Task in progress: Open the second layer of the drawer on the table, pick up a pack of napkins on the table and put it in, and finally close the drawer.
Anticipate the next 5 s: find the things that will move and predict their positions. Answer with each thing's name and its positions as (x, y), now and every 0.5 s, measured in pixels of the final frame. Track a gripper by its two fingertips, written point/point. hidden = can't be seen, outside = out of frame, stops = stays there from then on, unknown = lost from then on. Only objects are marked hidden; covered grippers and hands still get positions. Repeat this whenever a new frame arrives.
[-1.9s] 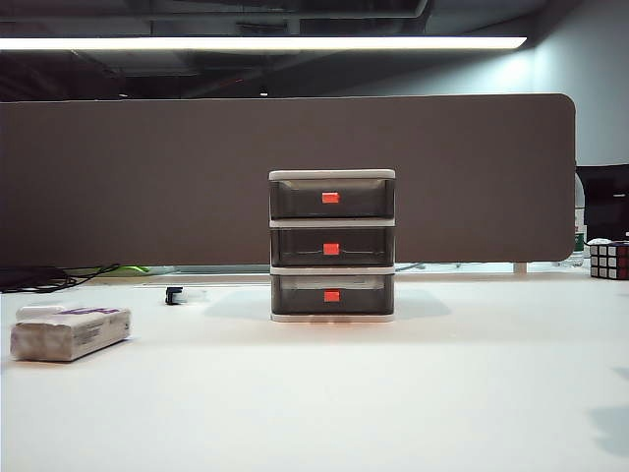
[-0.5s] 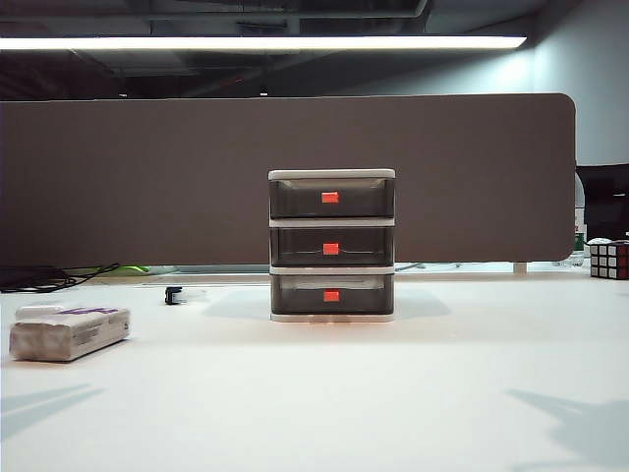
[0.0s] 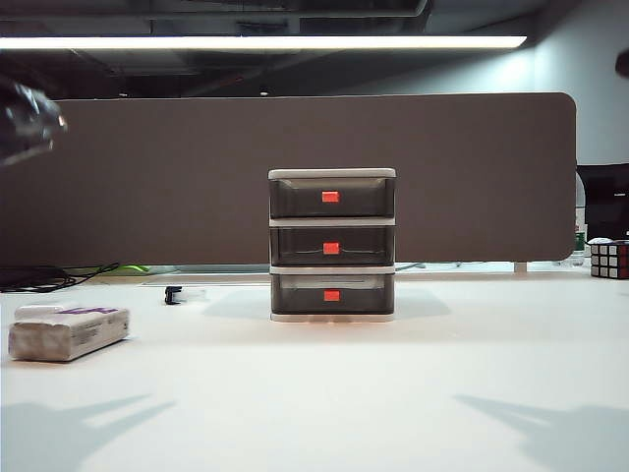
robot's left gripper: (42, 139)/(54, 123) (116, 171)/(132, 160) (263, 179)/(280, 170) (294, 213)/(322, 206) (298, 232)/(356, 222) (302, 245)/(358, 237) (298, 248)/(353, 239) (299, 247)/(353, 238) (298, 249)/(345, 242) (306, 252)/(352, 245) (315, 246)/(343, 242)
robot's right gripper: (627, 51)/(627, 51) (563, 10)/(564, 11) (460, 82)/(460, 83) (413, 90)/(413, 90) (388, 116)/(389, 116) (392, 110)/(392, 110) (390, 127)/(391, 127) (390, 127)/(391, 127) (390, 129)/(391, 129) stops

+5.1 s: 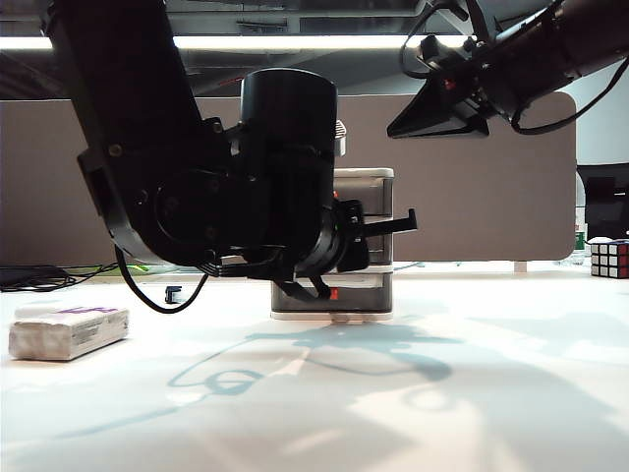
translucent second drawer with red handle: (331, 246) (332, 246) (332, 246) (334, 246) (337, 246) (337, 247) (337, 247) (336, 246) (335, 245) (338, 245) (345, 246)
robot's left gripper: (321, 245)/(337, 242) (329, 243)/(331, 243) (329, 243)/(331, 243) (330, 243)/(332, 243) (333, 256)/(335, 255) (322, 250)/(347, 246) (327, 250)/(361, 245) (319, 250)/(351, 245) (327, 246)/(342, 244) (335, 245)/(338, 245) (355, 249)/(358, 249)
robot's right gripper: (391, 132)/(391, 133) (390, 138)/(390, 138) (379, 178)/(380, 178) (361, 187)/(362, 187) (360, 187)/(360, 187) (356, 185)/(356, 186) stops

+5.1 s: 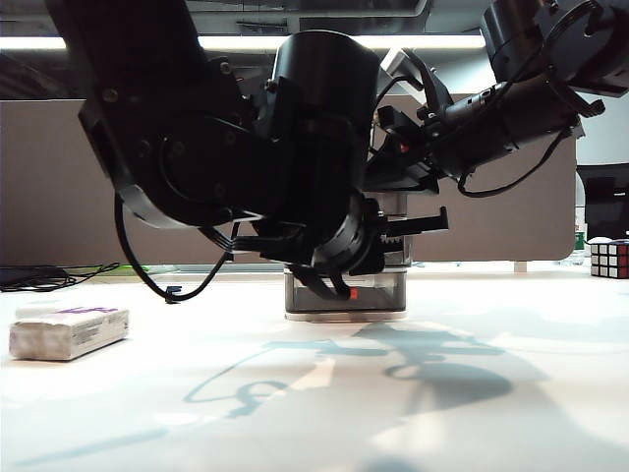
small three-drawer plastic cabinet: (345, 244) (342, 244) (340, 245) (340, 245) (340, 245) (340, 245) (340, 245) (345, 245) (355, 244) (340, 245) (303, 228)
translucent second drawer with red handle: (347, 246) (343, 247) (339, 249) (339, 249) (339, 249) (339, 249) (339, 249) (341, 249) (342, 248) (323, 248) (284, 219)
robot's left gripper: (355, 251)/(358, 251) (333, 265)/(335, 264) (319, 266)/(321, 265) (282, 181)/(290, 181) (162, 147)/(173, 146) (141, 172)/(151, 169) (119, 189)/(151, 194) (123, 182)/(152, 190) (126, 176)/(155, 184) stops
robot's right gripper: (352, 186)/(353, 186) (350, 189)/(350, 189) (349, 188)/(350, 188) (348, 204)/(348, 204) (351, 223)/(352, 224) (345, 199)/(345, 199) (364, 183)/(364, 183) (365, 232)/(371, 230) (364, 232)/(365, 232) (337, 232)/(337, 232) (300, 181)/(300, 181)

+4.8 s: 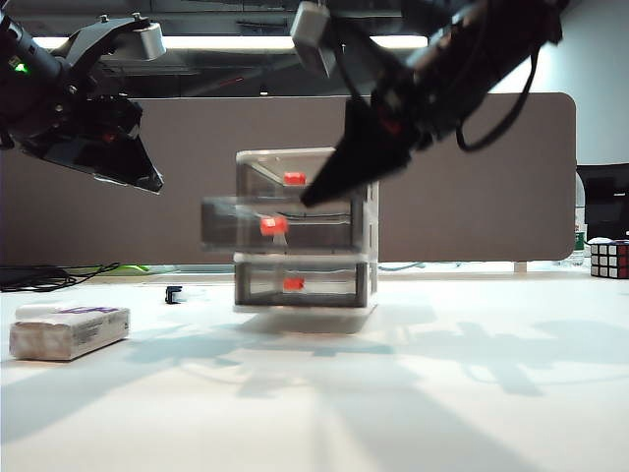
small three-drawer plastic cabinet: (306, 231) (300, 226) (298, 233) (298, 242) (298, 250) stops
translucent second drawer with red handle: (287, 226) (281, 215) (279, 228) (279, 244) (279, 259) stops
white and purple napkin pack: (70, 333) (70, 333) (70, 333) (70, 333) (70, 333) (70, 333) (81, 332) (104, 317) (110, 212) (169, 159) (244, 191)
robot's left gripper: (128, 178)/(158, 186) (128, 179)/(158, 186) (128, 178)/(158, 186) (131, 178)/(160, 186) (76, 277)/(102, 289) (72, 286)/(130, 306) (53, 329)/(118, 343) (109, 342)/(129, 343) (107, 253)/(125, 252) (176, 162)/(186, 157) (265, 196)/(272, 198)
robot's right gripper: (307, 202)/(307, 202) (304, 187)/(305, 187) (304, 201)/(304, 201) (301, 199)/(306, 204) (258, 132)/(270, 142) (260, 122)/(274, 131) (263, 126)/(277, 136) (269, 134)/(283, 142) (280, 108)/(294, 115) (301, 78)/(315, 85) (311, 83)/(325, 90)

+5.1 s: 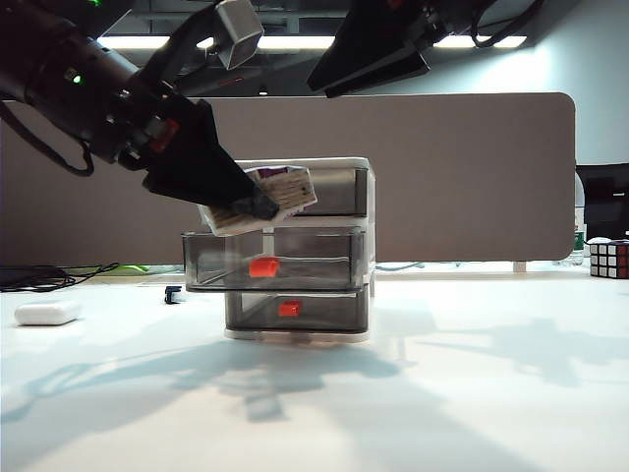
translucent second drawer with red handle: (277, 260) (278, 259) (278, 259) (273, 259) (272, 259) (280, 255) (298, 251) stops
white and purple napkin pack: (257, 200) (290, 171) (281, 198) (275, 255) (274, 258) (284, 255) (304, 251) stops
robot's left gripper: (265, 207)/(273, 212) (295, 174)/(304, 184) (291, 200)/(297, 216) (259, 190)/(271, 222) (208, 178)/(209, 178) (246, 269)/(247, 269) (284, 231)/(284, 231) (212, 134)/(213, 134) outside outside outside
robot's right gripper: (312, 85)/(327, 92) (313, 87)/(328, 94) (316, 90)/(331, 96) (316, 90)/(331, 96) (297, 110)/(298, 111) (287, 171)/(288, 171) (289, 173)/(290, 173) (344, 61)/(344, 61) outside/(468, 0) (534, 141)/(535, 142) (555, 205)/(555, 205)

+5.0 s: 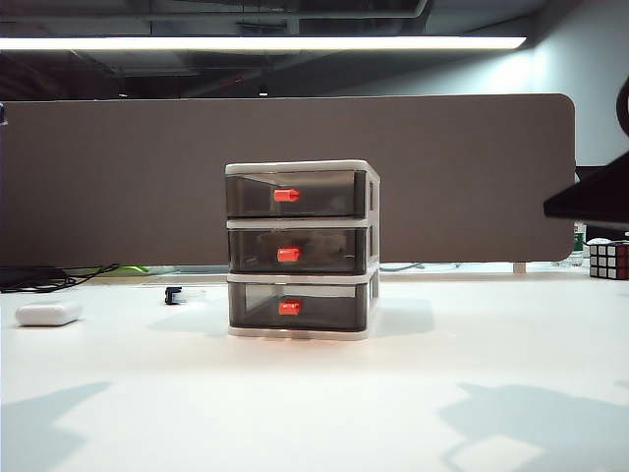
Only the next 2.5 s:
robot's right gripper: (555, 205)/(555, 205) (565, 182)/(565, 182) outside outside outside outside

